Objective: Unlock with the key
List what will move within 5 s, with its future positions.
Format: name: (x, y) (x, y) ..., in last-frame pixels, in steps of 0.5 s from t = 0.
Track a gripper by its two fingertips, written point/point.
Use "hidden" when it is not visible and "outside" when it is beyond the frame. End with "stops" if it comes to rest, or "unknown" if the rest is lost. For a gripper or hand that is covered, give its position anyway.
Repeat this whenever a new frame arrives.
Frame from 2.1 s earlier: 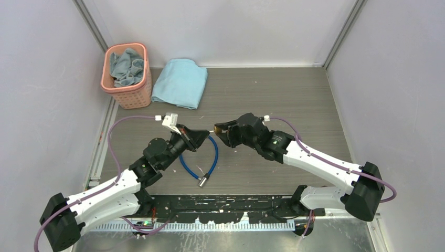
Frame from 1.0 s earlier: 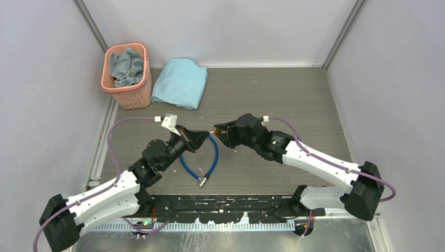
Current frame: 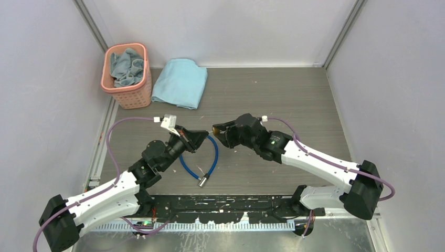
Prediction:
brass padlock: (220, 130) (219, 130) (218, 132) (218, 132) (218, 132) (216, 135) (214, 138) (213, 140) (212, 142) stops
small silver key: (210, 132) (210, 132) (210, 133) (210, 134) (211, 134) (209, 136) (207, 139) (206, 143) (206, 144) stops
robot's left gripper: (206, 131)/(207, 131) (207, 131)/(207, 131) (207, 131)/(207, 132) (208, 132)/(209, 132) (208, 131)/(209, 132) (208, 132)/(208, 132) (205, 138)/(205, 139) (203, 141)/(204, 141) (204, 142)/(204, 142) (206, 144)/(206, 145) (206, 145)/(208, 147)
robot's right gripper: (214, 127)/(215, 134) (213, 128)/(215, 135) (213, 129)/(214, 136) (211, 129)/(213, 137) (211, 129)/(213, 136) (211, 130)/(213, 137) (208, 136)/(210, 143) (206, 138)/(209, 145) (206, 140)/(209, 146) (208, 142)/(211, 148) (209, 142)/(213, 149)

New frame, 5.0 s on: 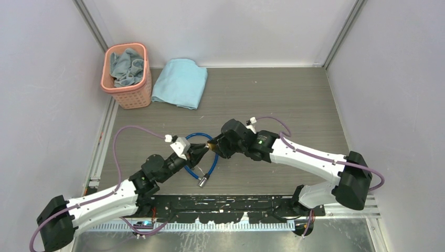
brass padlock: (214, 145) (222, 140) (222, 135) (222, 136) (221, 136) (221, 136) (221, 136) (223, 139) stops
small silver key: (208, 147) (215, 143) (216, 141) (217, 141) hidden hidden hidden hidden hidden hidden hidden
robot's left gripper: (206, 144)/(208, 147) (202, 140)/(210, 147) (211, 141)/(217, 145) (215, 137)/(221, 141) (217, 136)/(222, 139) (219, 136)/(220, 137) (219, 136)/(220, 137) (222, 142)/(224, 143) (223, 145)/(224, 147) stops
robot's right gripper: (209, 142)/(213, 149) (217, 137)/(221, 143) (218, 132)/(222, 138) (218, 134)/(222, 139) (216, 136)/(220, 141) (215, 135)/(218, 140) (214, 128)/(225, 143) (231, 131)/(239, 141) (234, 135)/(235, 137) (231, 133)/(231, 133) (227, 131)/(227, 131)

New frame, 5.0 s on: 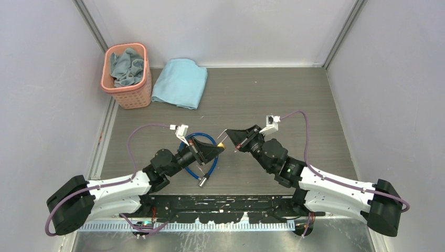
brass padlock: (222, 141) (223, 142) (223, 143) (229, 144) (233, 144) (234, 139) (232, 132) (230, 124) (231, 120) stops
small silver key: hidden hidden hidden (226, 153) (230, 152) (230, 147) (228, 140) (226, 133) (227, 128) stops
robot's left gripper: (222, 146)/(223, 147) (223, 147)/(224, 148) (218, 146)/(223, 147) (205, 147)/(215, 149) (195, 149)/(208, 153) (194, 150)/(207, 154) (194, 150)/(207, 153) (193, 149)/(206, 153) (193, 150)/(206, 154) (192, 151)/(206, 155) (187, 152)/(204, 155)
robot's right gripper: (227, 131)/(227, 131) (228, 131)/(228, 131) (227, 133)/(228, 133) (233, 133)/(233, 133) (237, 132)/(237, 132) (237, 128)/(237, 128) (232, 123)/(232, 123) (231, 115)/(231, 115) (234, 109)/(234, 109) (236, 104)/(247, 110) (240, 105)/(255, 110)

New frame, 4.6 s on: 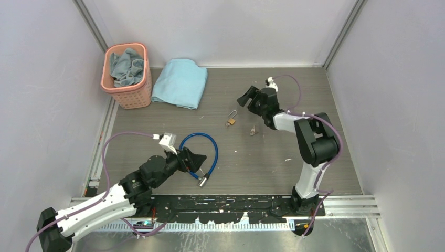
blue cable lock: (199, 159) (199, 159) (199, 159) (198, 159) (197, 160) (192, 160) (182, 157) (179, 157) stops
robot's left gripper: (191, 152)/(205, 155) (188, 154)/(204, 156) (193, 169)/(207, 173) (200, 174)/(214, 182) (208, 173)/(213, 175) (207, 168)/(209, 169) (197, 160)/(199, 159) (190, 159)/(204, 153) (186, 159)/(200, 154) stops
robot's right gripper: (238, 100)/(249, 106) (241, 110)/(257, 114) (256, 129)/(273, 134) (261, 136)/(279, 142) (261, 137)/(279, 143) (261, 138)/(278, 143) (254, 137)/(268, 141) (254, 128)/(262, 130) (253, 128)/(258, 130) (251, 127)/(256, 129) (251, 129)/(254, 129)

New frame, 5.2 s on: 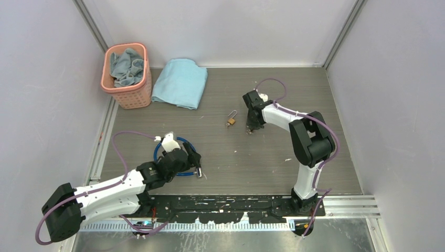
silver keys on a ring: (250, 130) (245, 132) (234, 140) (230, 144) (230, 144) (230, 145) (231, 147) (229, 150) (226, 152) (225, 152) hidden
robot's right gripper: (252, 128)/(253, 128) (247, 128)/(248, 129) (236, 135)/(236, 135) (228, 137)/(229, 137) (231, 139)/(243, 140) (229, 138)/(240, 139) (229, 142)/(234, 142) (229, 143)/(232, 143) (223, 146)/(223, 146) (223, 147)/(230, 146) (218, 158)/(231, 151)

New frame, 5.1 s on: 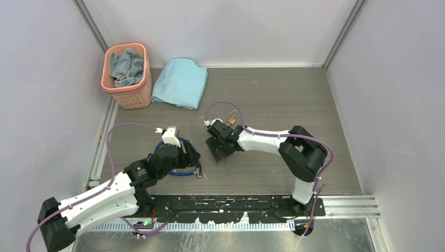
silver keys on a ring: hidden hidden hidden hidden (210, 160) (215, 174) (217, 181) (216, 182) (216, 182) (215, 183) (214, 179)
robot's left gripper: (187, 154)/(199, 154) (187, 155)/(199, 155) (188, 156)/(200, 155) (186, 155)/(198, 154) (193, 155)/(202, 159) (208, 161)/(212, 169) (214, 171)/(214, 180) (215, 176)/(214, 184) (215, 178)/(215, 183) (216, 178)/(216, 180) (215, 174)/(215, 176)
robot's right gripper: (218, 158)/(230, 151) (220, 160)/(227, 156) (225, 156)/(227, 155) (225, 153)/(225, 153) (217, 156)/(218, 156) (216, 175)/(216, 175) (217, 183)/(217, 183) (218, 183)/(218, 183) (218, 182)/(218, 182) (219, 183)/(219, 182) (218, 179)/(219, 177)

